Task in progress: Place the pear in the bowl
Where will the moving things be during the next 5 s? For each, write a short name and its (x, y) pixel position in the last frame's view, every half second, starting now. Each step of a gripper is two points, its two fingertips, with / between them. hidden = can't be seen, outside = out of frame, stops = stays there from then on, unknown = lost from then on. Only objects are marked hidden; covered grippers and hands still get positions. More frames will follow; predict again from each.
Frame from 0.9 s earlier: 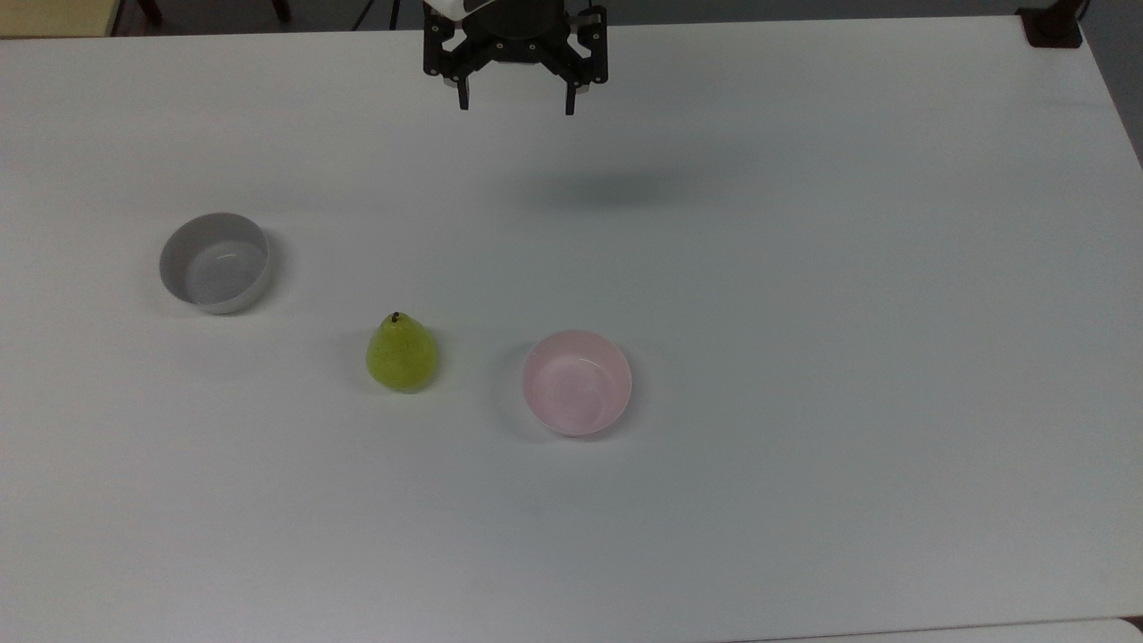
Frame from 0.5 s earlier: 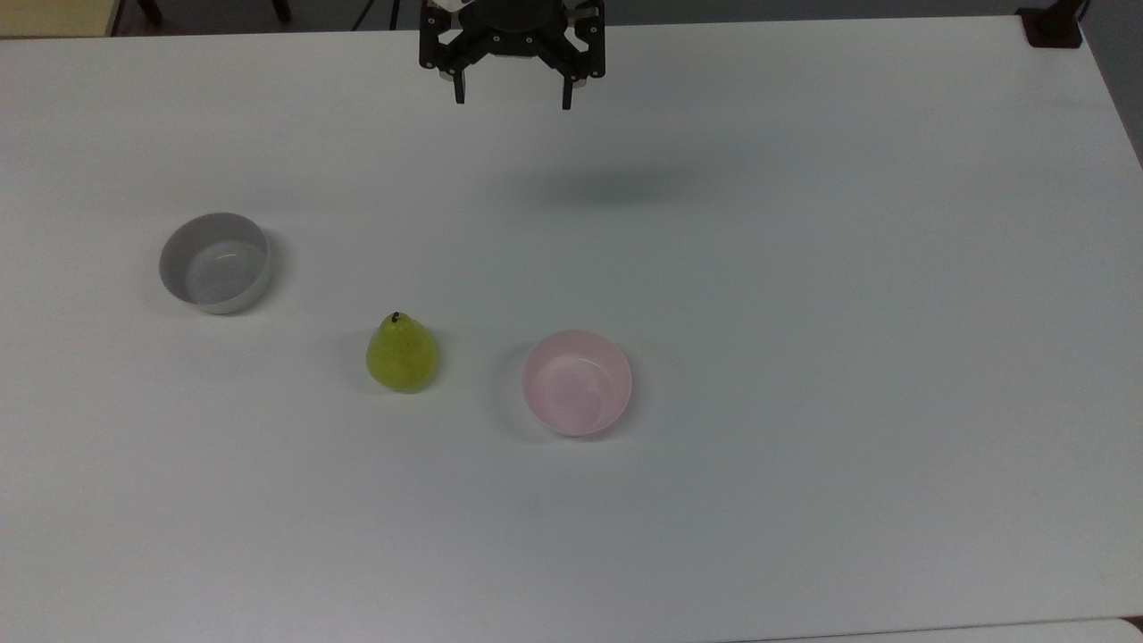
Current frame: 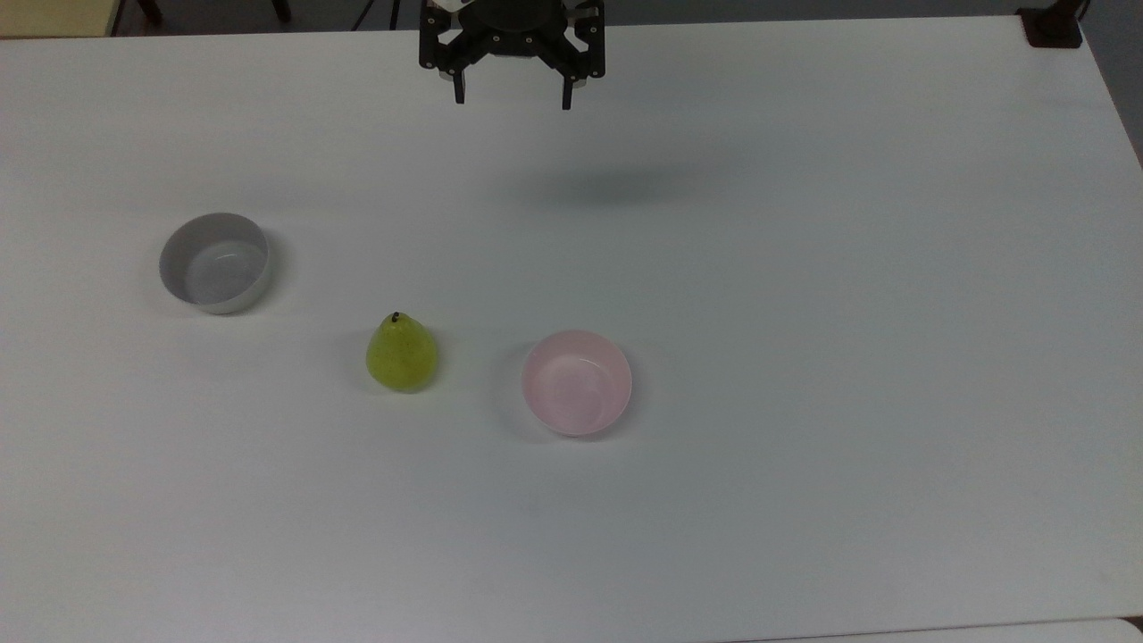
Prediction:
green pear: (402, 354) (402, 354) (402, 354) (402, 354) (402, 354) (402, 355) (401, 357) (398, 354) (447, 355) (540, 355) (570, 361)
gripper: (464, 96)/(561, 100) (461, 97)/(557, 100) (428, 127)/(525, 124) (337, 240)/(431, 242) (348, 315)/(433, 316) (355, 340)/(434, 339) (373, 347)/(424, 346) (370, 346)/(422, 345) (401, 343)/(457, 343) (523, 343)/(577, 339) (548, 353)/(598, 347)

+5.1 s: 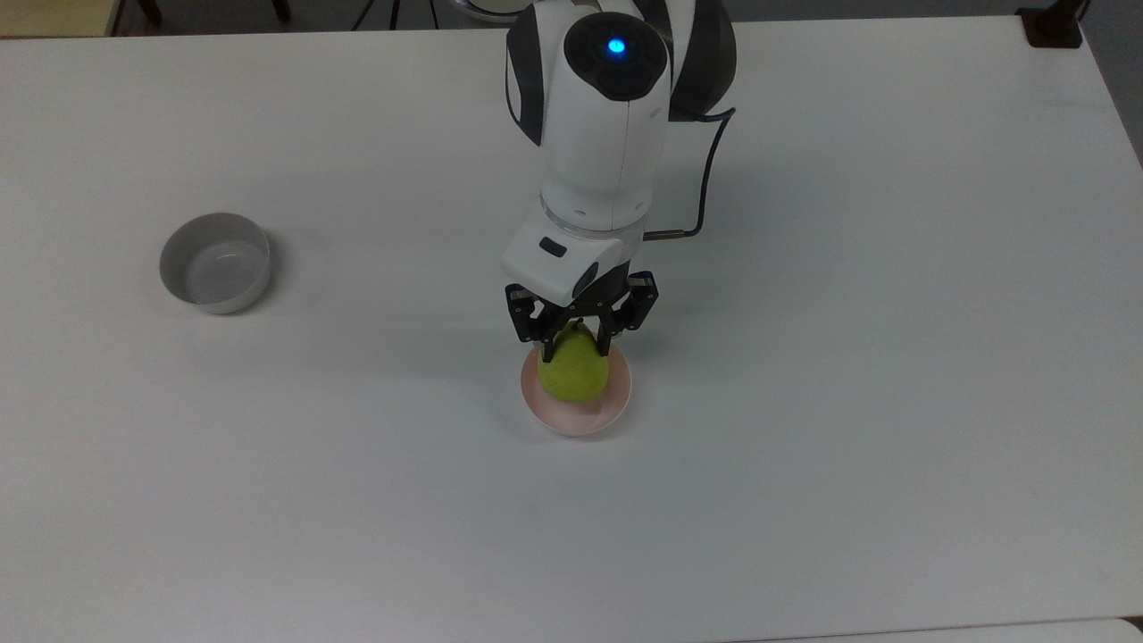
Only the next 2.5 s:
gripper: (551, 354)/(601, 348) (553, 359)/(602, 353) (533, 341)/(617, 332) (450, 206)/(547, 207) (404, 91)/(504, 95) (410, 65)/(510, 69)

